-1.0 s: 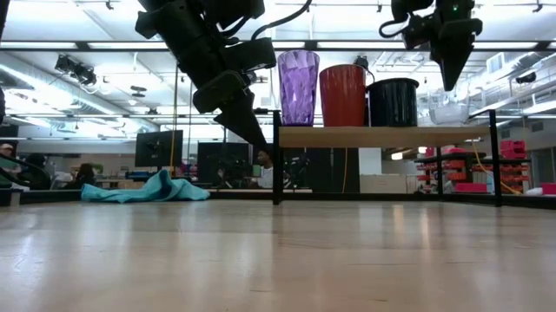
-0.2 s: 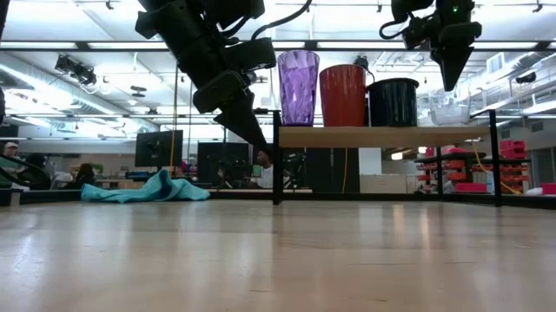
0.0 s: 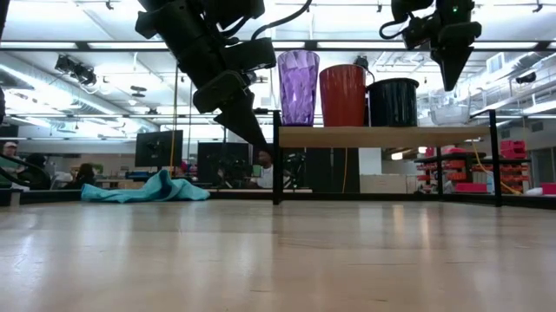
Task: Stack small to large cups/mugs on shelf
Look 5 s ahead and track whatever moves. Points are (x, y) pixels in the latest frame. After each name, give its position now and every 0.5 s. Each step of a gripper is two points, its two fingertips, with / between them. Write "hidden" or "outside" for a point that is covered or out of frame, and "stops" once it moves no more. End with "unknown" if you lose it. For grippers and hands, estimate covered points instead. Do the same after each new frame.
robot's left gripper: (263, 148)/(263, 148) (263, 148)/(263, 149) (264, 146)/(264, 146) (268, 106)/(268, 106) (266, 70)/(266, 70) (273, 79)/(273, 79) (276, 83)/(276, 83) (241, 24)/(241, 24) (192, 58)/(192, 57) (152, 61)/(152, 61) (132, 78)/(132, 78)
robot's right gripper: (450, 90)/(449, 90) (454, 83)/(452, 84) (434, 63)/(433, 67) outside/(402, 9) (404, 16)/(399, 23) (415, 48)/(410, 54) (426, 58)/(422, 63) stops

